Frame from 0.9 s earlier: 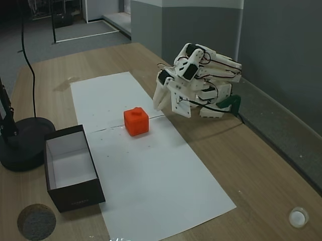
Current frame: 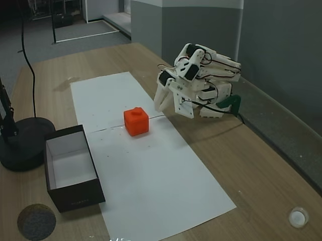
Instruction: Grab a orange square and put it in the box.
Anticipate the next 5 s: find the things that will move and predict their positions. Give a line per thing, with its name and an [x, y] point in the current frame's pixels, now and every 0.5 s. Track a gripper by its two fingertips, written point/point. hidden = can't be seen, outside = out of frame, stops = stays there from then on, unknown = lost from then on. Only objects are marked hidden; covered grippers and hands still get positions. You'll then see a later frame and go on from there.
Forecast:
orange cube: [136, 122] [136, 122] [136, 122] [136, 122] [136, 122] [136, 122] [138, 122] [129, 106] [102, 84] [86, 113] [69, 143]
white robot gripper: [156, 110]/[160, 111] [156, 110]/[160, 111] [148, 104]/[154, 107] [137, 101]/[149, 103] [128, 103]/[149, 102] [123, 115]/[148, 109] [127, 121]/[147, 116] [117, 106]/[137, 103] [89, 75]/[118, 78] [70, 101]/[99, 104] [52, 127]/[80, 129]

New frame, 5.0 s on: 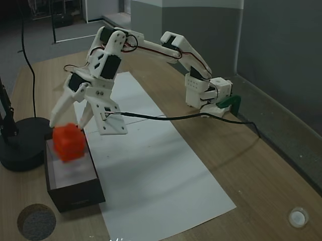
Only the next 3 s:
orange cube: [69, 143] [68, 146] [67, 150] stops
white robot gripper: [52, 127]/[80, 129] [94, 80]/[111, 83] [135, 33]/[143, 36] [159, 14]/[160, 17] [156, 35]/[156, 38] [155, 66]/[156, 68] [155, 99]/[157, 101]

